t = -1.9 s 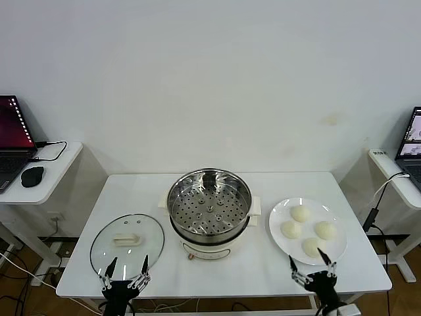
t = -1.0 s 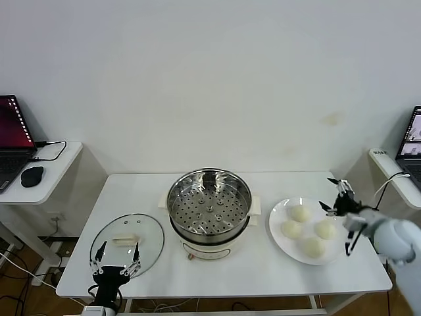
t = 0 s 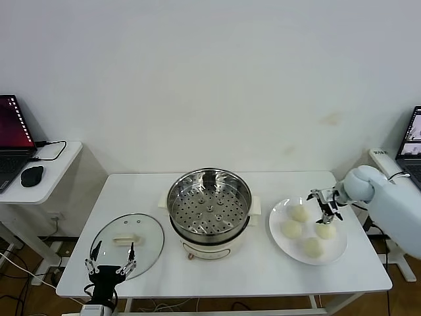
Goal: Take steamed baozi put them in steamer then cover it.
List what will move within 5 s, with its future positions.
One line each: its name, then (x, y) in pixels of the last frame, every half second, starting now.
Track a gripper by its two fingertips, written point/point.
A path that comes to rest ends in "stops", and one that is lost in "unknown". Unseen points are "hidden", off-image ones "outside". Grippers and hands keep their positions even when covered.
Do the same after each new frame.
white baozi: (300, 213) (300, 213) (300, 211) (302, 206) (303, 200) (273, 189) (236, 177) (216, 177) (208, 186) stops
robot's left gripper: (101, 243)/(132, 244) (100, 243)/(132, 245) (101, 243)/(132, 245) (102, 242)/(133, 244) (103, 241)/(134, 243) (102, 238)/(134, 240) (96, 238)/(129, 239) (87, 239)/(121, 240) (85, 238)/(119, 238) (85, 237)/(119, 238) (88, 235)/(122, 235)
robot's right gripper: (306, 203)/(314, 224) (303, 203)/(311, 223) (300, 205)/(307, 223) (300, 207)/(305, 220) (303, 192)/(308, 206) (278, 154)/(283, 170) (225, 162)/(235, 176) (202, 178)/(215, 188) (202, 181)/(217, 189) (199, 180)/(219, 190) (219, 164)/(236, 183)

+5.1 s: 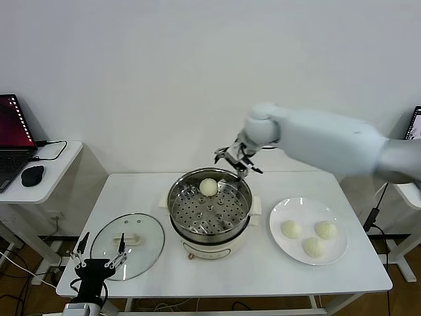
white baozi: (291, 229) (291, 229) (291, 229) (291, 229) (291, 229) (291, 223) (281, 190) (237, 169) (201, 189) (188, 201) (187, 202)
robot's left gripper: (89, 234)/(123, 235) (89, 234)/(123, 236) (85, 234)/(120, 235) (83, 236)/(118, 237) (84, 237)/(118, 238) (84, 237)/(118, 238) (88, 232)/(122, 233) (85, 230)/(119, 232) (81, 231)/(115, 231) (80, 231)/(115, 231) (83, 228)/(117, 229)
robot's right gripper: (228, 162)/(244, 182) (284, 182)/(295, 207) (301, 204)/(309, 229) (295, 217)/(302, 239) (290, 221)/(295, 240) (290, 220)/(293, 234) (277, 176)/(280, 192) (225, 166)/(227, 183) (196, 186)/(198, 202) (188, 194)/(189, 211) (198, 182)/(201, 205)

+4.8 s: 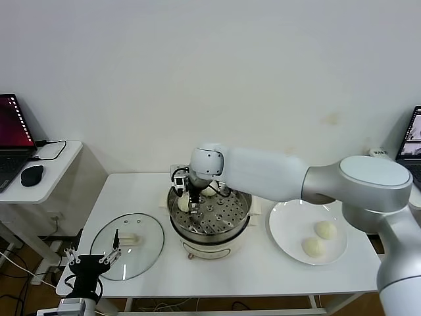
white baozi: (314, 247) (314, 247) (314, 247) (314, 247) (314, 247) (314, 246) (312, 234) (297, 205) (249, 181) (214, 204) (204, 219)
robot's left gripper: (82, 230)/(116, 230) (88, 227)/(122, 229) (91, 232)/(125, 234) (93, 238)/(126, 240) (91, 242)/(125, 243) (91, 241)/(124, 242) (90, 240)/(124, 241) (90, 237)/(124, 238) (85, 237)/(120, 237) (78, 239)/(113, 237) (77, 239)/(113, 237)
robot's right gripper: (190, 190)/(192, 213) (229, 171)/(234, 195) (290, 190)/(298, 215) (312, 218)/(320, 243) (315, 233)/(324, 257) (311, 238)/(317, 258) (311, 235)/(315, 249) (293, 186)/(297, 201) (236, 178)/(244, 193) (205, 204)/(220, 215) (195, 218)/(212, 225)

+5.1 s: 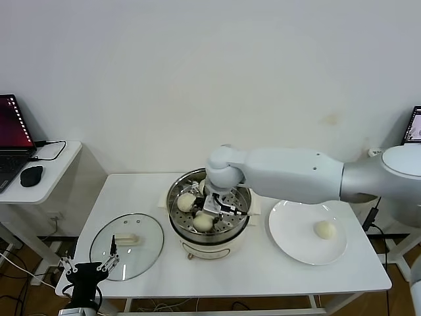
white baozi: (325, 230) (325, 230) (325, 230) (325, 230) (325, 230) (325, 229) (326, 226) (330, 219) (297, 182) (247, 182) (230, 197)
robot's left gripper: (78, 239)/(113, 237) (79, 235)/(115, 234) (86, 231)/(121, 231) (88, 233)/(122, 234) (86, 236)/(121, 237) (86, 237)/(121, 237) (86, 238)/(121, 239) (85, 237)/(121, 237) (89, 233)/(124, 234) (86, 235)/(122, 235) (84, 237)/(120, 237)
robot's right gripper: (194, 219)/(213, 226) (198, 197)/(223, 208) (259, 175)/(274, 197) (311, 198)/(319, 222) (327, 213)/(332, 236) (323, 220)/(326, 240) (325, 222)/(327, 237) (328, 211)/(330, 225) (296, 172)/(298, 187) (243, 176)/(244, 192) (229, 192)/(230, 208)

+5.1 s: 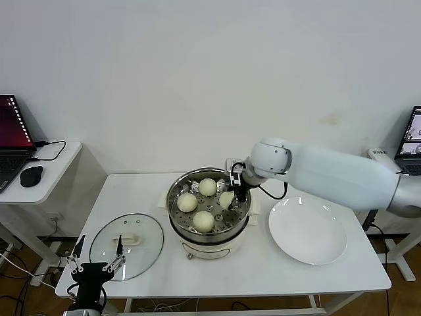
robot's left gripper: (84, 237)/(120, 237) (85, 238)/(120, 238) (87, 236)/(123, 236) (90, 236)/(125, 236) (87, 239)/(121, 238) (88, 229)/(118, 237) (109, 231)/(120, 246) (113, 230)/(118, 245) (120, 221)/(123, 237) (122, 217)/(126, 231) (121, 225)/(123, 230)
robot's right gripper: (230, 194)/(230, 210) (231, 196)/(231, 214) (232, 178)/(232, 202) (244, 171)/(235, 197) (260, 170)/(241, 191) (310, 201)/(283, 211) (352, 225)/(322, 227) (362, 236)/(331, 236) (367, 243)/(336, 242) (368, 246)/(336, 245) (367, 247)/(335, 247)

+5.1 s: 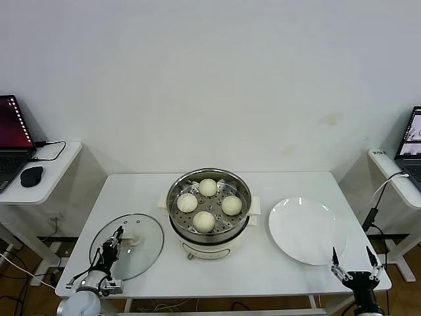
glass lid with cream handle: (127, 247) (117, 241) (108, 223) (129, 203) (159, 198) (182, 199) (205, 200) (210, 201) stops
robot's left gripper: (121, 226)/(122, 229) (112, 222)/(113, 223) (93, 199)/(94, 201) (118, 178)/(119, 180) (161, 166)/(162, 168) (191, 170)/(191, 172) (205, 174)/(206, 175) (206, 175)/(206, 177) (206, 176)/(207, 179) (202, 175)/(206, 190) (156, 197)/(182, 212)
robot's right gripper: (366, 247)/(334, 247) (358, 247)/(327, 248) (350, 245)/(320, 248) (339, 246)/(310, 249) (330, 249)/(301, 252) (327, 251)/(299, 255) (326, 253)/(298, 256) (324, 254)/(296, 258) (322, 255)/(295, 258) stops

